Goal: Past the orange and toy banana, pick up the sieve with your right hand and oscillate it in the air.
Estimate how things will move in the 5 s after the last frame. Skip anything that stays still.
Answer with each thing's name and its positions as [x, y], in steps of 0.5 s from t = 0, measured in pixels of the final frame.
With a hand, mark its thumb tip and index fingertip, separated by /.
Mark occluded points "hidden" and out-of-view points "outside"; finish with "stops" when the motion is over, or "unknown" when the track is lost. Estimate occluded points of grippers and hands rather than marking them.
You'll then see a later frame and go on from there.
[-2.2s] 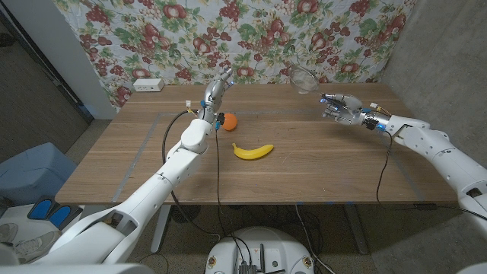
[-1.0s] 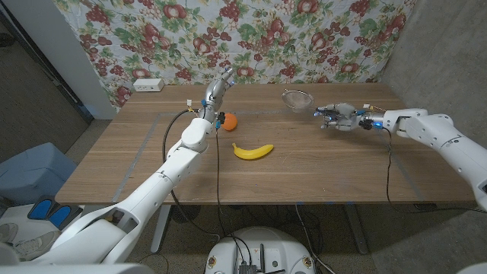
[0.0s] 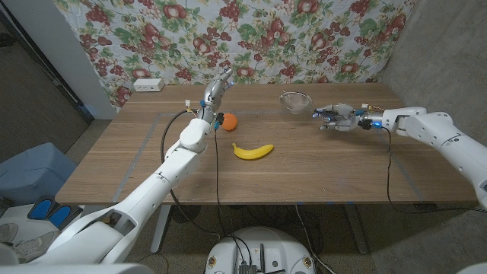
metal sieve with black handle: [308, 106] [310, 95] [311, 87] [309, 90] [307, 104] [307, 111] [306, 108] [307, 98] [310, 88] [311, 82] [308, 91]
right robot hand: [315, 110]/[314, 116] [317, 101]/[316, 107] [318, 94]/[317, 100] [317, 97]/[316, 103] [314, 107]/[313, 113] [314, 112]/[312, 119] [313, 110]/[312, 116] [315, 102]/[314, 108] [320, 94]/[318, 100] [322, 89]/[320, 95] [316, 98]/[315, 104]

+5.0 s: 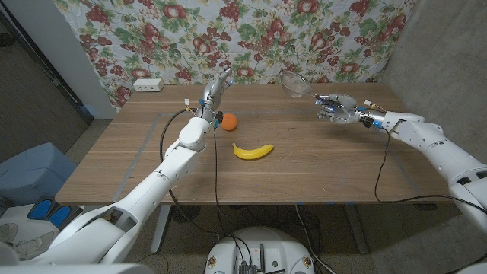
metal sieve with black handle: [308, 90] [304, 109] [305, 113] [304, 110] [305, 96] [306, 90] [308, 88] [309, 87] [306, 97] [304, 104] [304, 108]
right robot hand: [317, 97]/[316, 103] [311, 110]/[310, 116] [312, 114]/[310, 121] [311, 111]/[310, 118] [313, 101]/[312, 108] [315, 97]/[313, 103] [316, 95]/[315, 101] [317, 94]/[316, 100] [313, 102]/[313, 108] [312, 107]/[310, 113] [312, 110]/[310, 117]

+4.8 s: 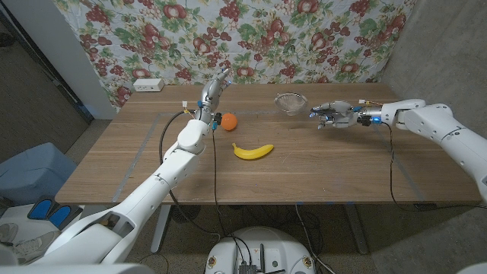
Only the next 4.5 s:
metal sieve with black handle: [304, 107] [304, 111] [304, 113] [305, 116] [305, 117] stops
right robot hand: [312, 110]/[310, 116] [311, 112]/[309, 118] [311, 114]/[308, 121] [311, 117]/[309, 124] [312, 116]/[310, 125] [314, 108]/[309, 126] [317, 106]/[311, 122] [320, 102]/[313, 116] [326, 93]/[317, 103] [334, 85]/[322, 93]

